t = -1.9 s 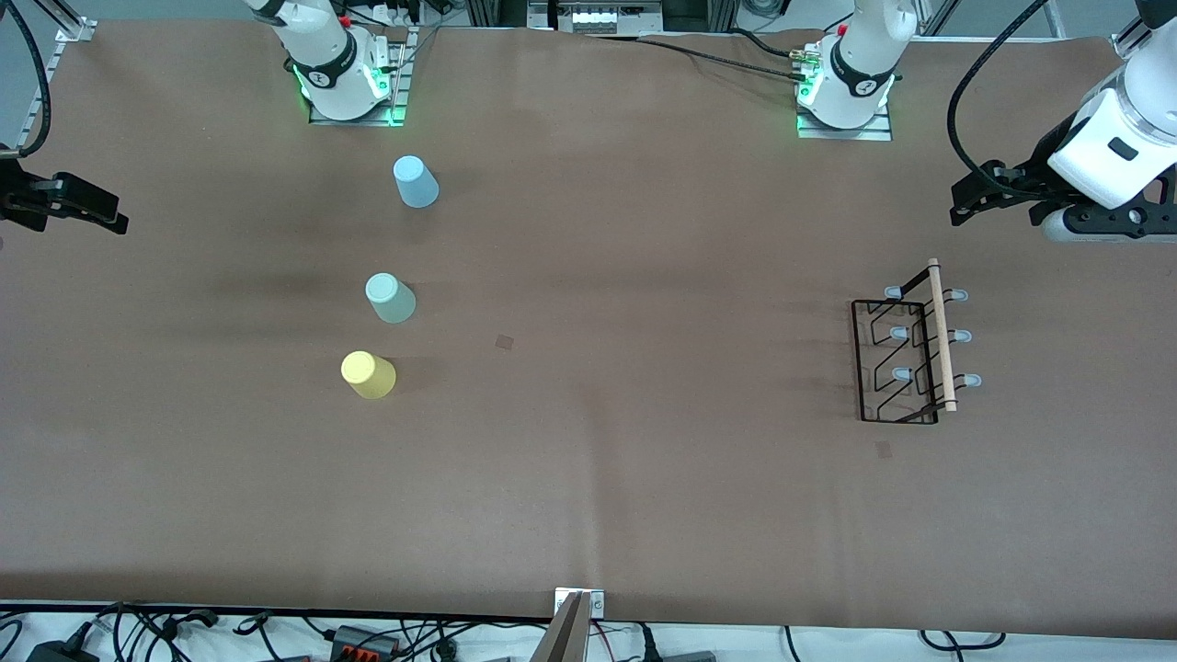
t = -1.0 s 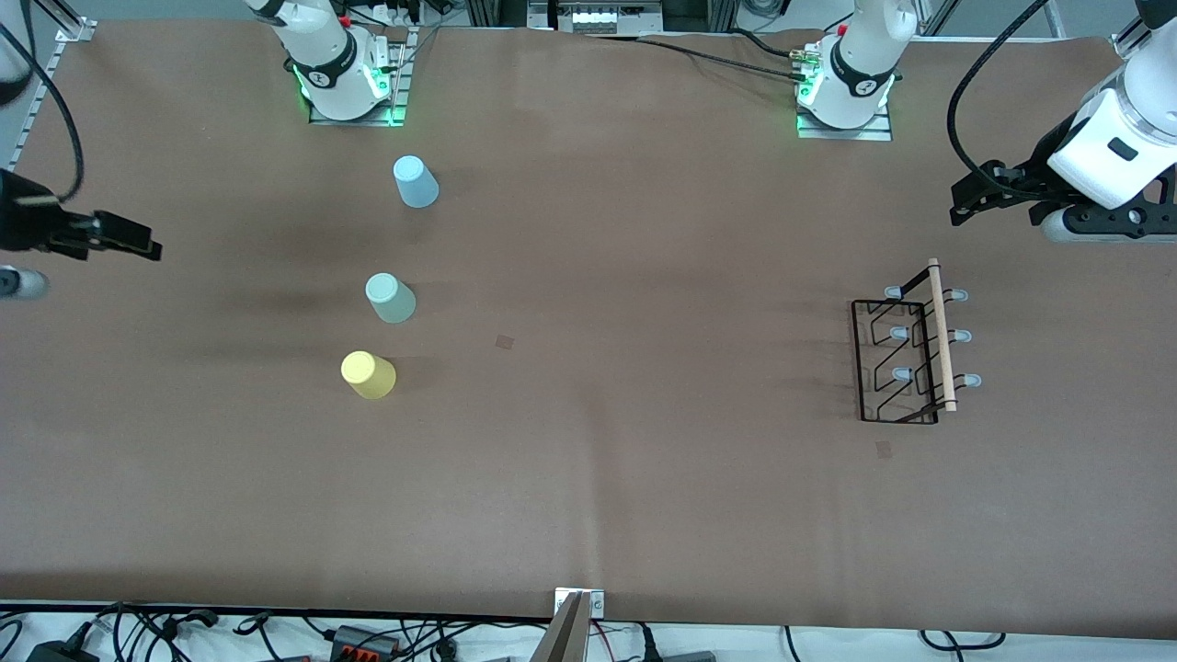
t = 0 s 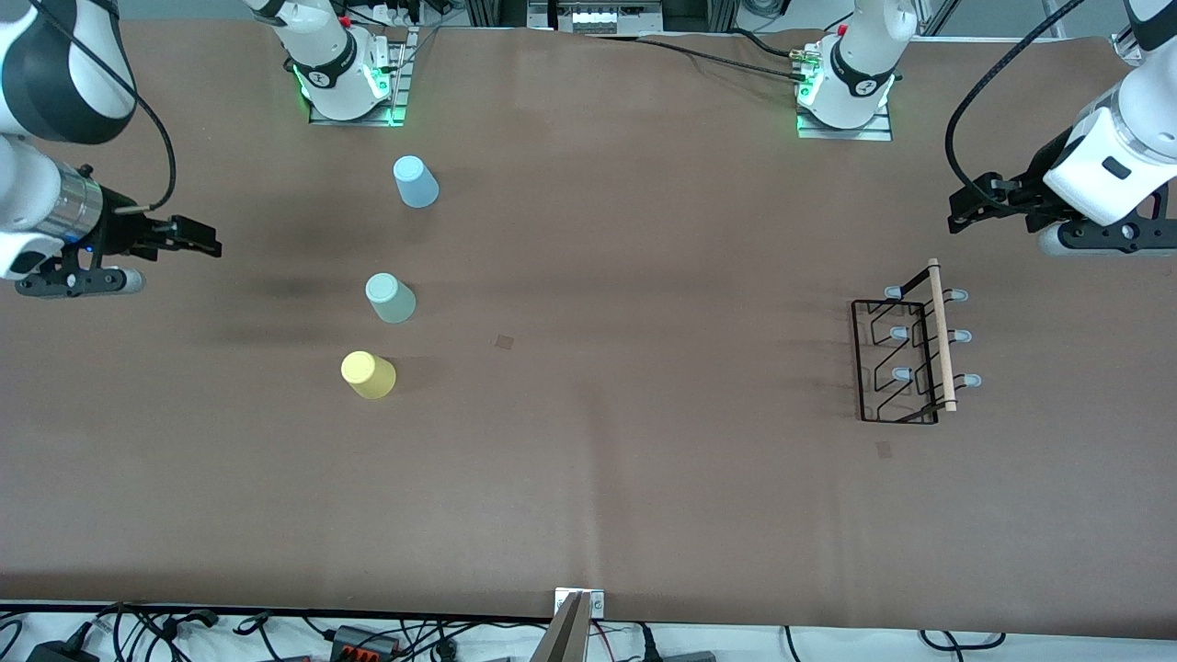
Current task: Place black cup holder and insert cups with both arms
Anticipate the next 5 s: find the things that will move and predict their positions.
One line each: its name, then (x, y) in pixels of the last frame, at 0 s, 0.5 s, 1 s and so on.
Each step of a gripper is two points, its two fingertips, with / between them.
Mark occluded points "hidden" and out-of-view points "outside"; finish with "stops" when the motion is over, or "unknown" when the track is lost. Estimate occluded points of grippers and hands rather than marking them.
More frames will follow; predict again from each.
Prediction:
black wire cup holder with wooden handle: (910, 348) (910, 348) (910, 348) (910, 348) (910, 348) (910, 348) (910, 348) (908, 349) (847, 339) (753, 323) (673, 314)
robot's left gripper: (953, 226)/(1024, 226) (967, 232)/(1038, 229) (960, 237)/(1030, 235) (920, 320)/(983, 318) (941, 344)/(1001, 346) (918, 336)/(973, 338) (916, 334)/(951, 336) (928, 336)/(937, 336) (927, 329)/(936, 330) (787, 302)/(796, 304) (668, 292)/(677, 293)
robot's right gripper: (158, 255)/(217, 251) (174, 244)/(233, 239) (268, 254)/(322, 258) (305, 258)/(356, 265) (326, 277)/(374, 285) (347, 289)/(394, 296) (361, 294)/(408, 298) stops

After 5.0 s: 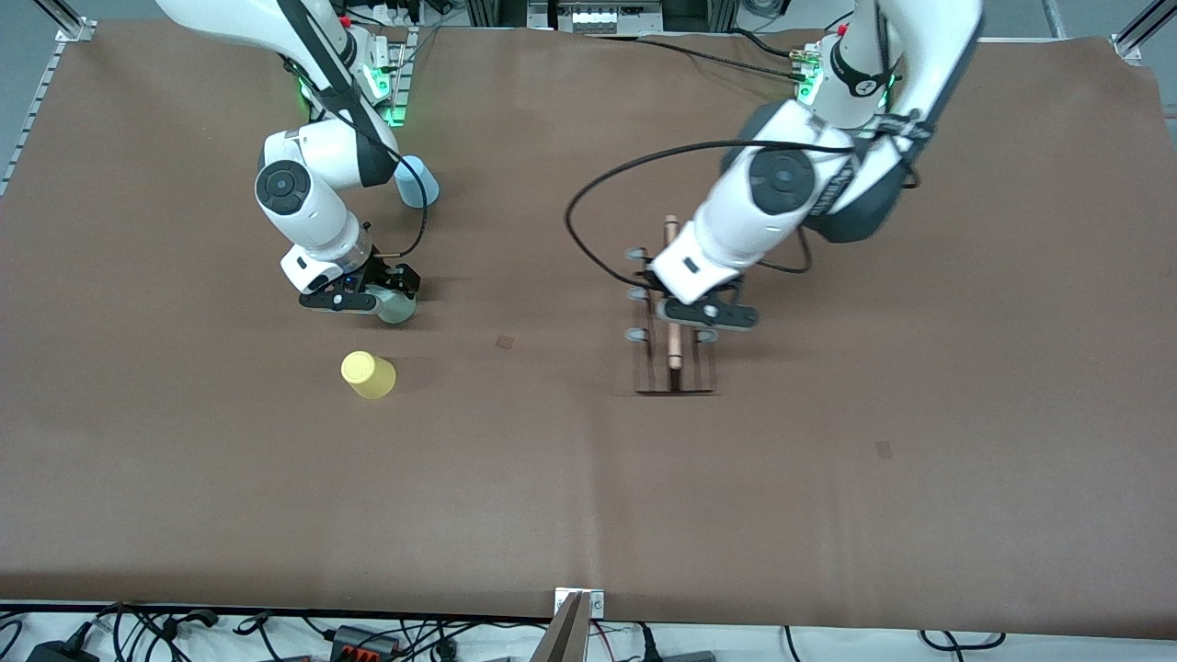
black wire cup holder with wooden handle: (673, 314) (625, 305) stops
pale green cup: (390, 298) (390, 298) (390, 298) (390, 298) (390, 299) (405, 293) (442, 271) (512, 258) (575, 246) stops
robot's left gripper: (668, 292)/(677, 293) (626, 281)/(635, 282) (619, 279)/(627, 280) (617, 281)/(628, 282) (654, 286)/(705, 288) (787, 292)/(852, 294) (914, 230)/(987, 238) (982, 232)/(1055, 239) (970, 225)/(1042, 233) stops
robot's right gripper: (363, 294)/(409, 296) (363, 294)/(409, 296) (363, 295)/(409, 297) (363, 295)/(409, 298) (371, 299)/(404, 300) (363, 296)/(397, 297) (375, 253)/(413, 260) (491, 246)/(528, 258) (566, 231)/(601, 245) (563, 228)/(597, 242) (572, 233)/(605, 245)

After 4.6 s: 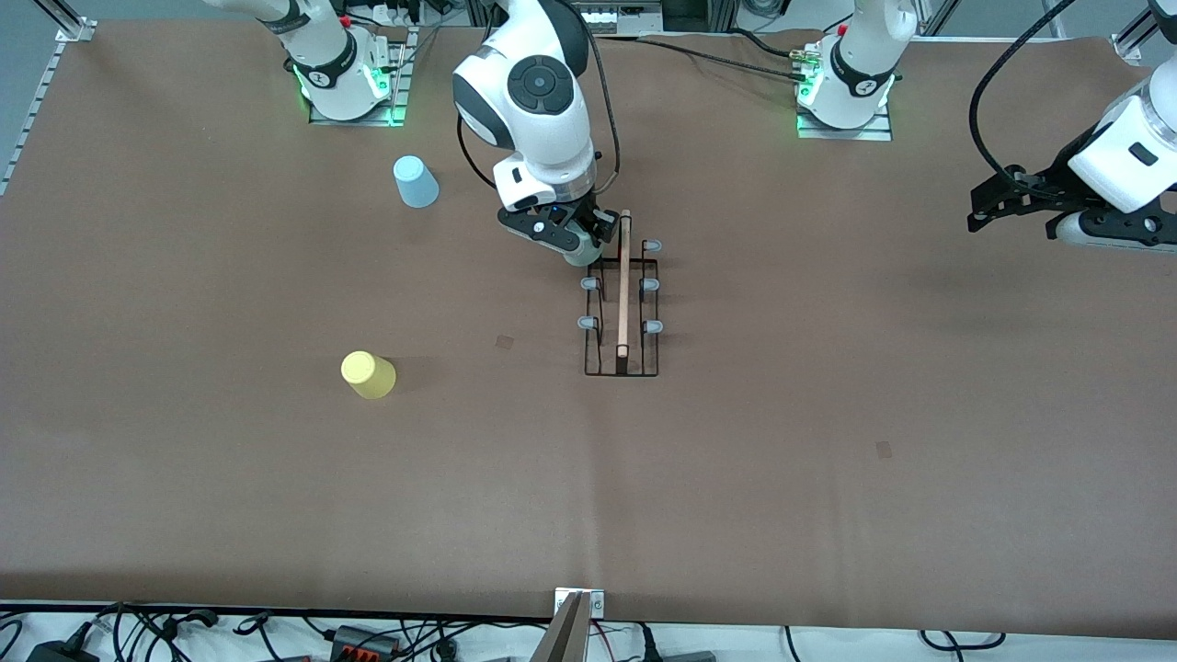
yellow cup: (368, 375) (368, 375) (368, 375) (368, 375) (368, 375) (368, 375) (388, 367) (423, 354) (502, 347) (549, 331) (584, 322)
robot's right gripper: (564, 229)/(597, 243) (573, 234)/(607, 247) (535, 262)/(583, 279) (356, 347)/(409, 353) (313, 377)/(366, 370) (334, 377)/(383, 370) (340, 380)/(375, 375) (378, 353)/(419, 350) (484, 332)/(524, 337) (526, 316)/(565, 325) (562, 308)/(600, 316)

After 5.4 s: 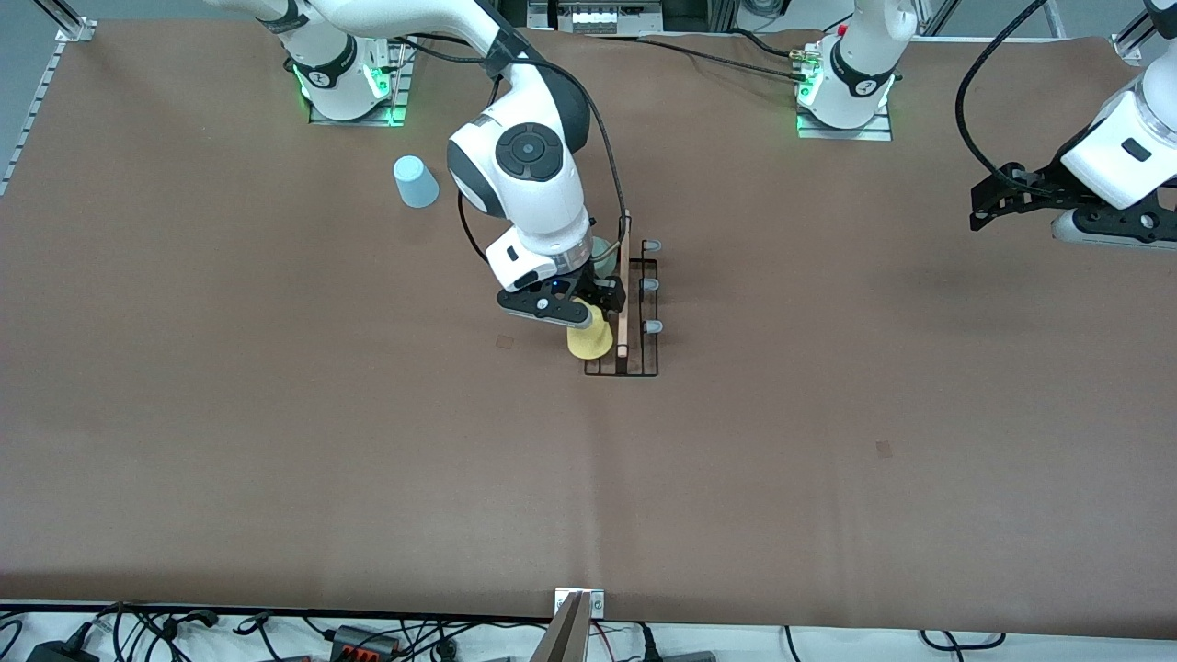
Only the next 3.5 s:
robot's right gripper: (554, 306)/(605, 317) (444, 309)/(503, 325) (192, 297)/(257, 308) (6, 257)/(77, 276) (37, 254)/(109, 266) (79, 259)/(154, 263) stops

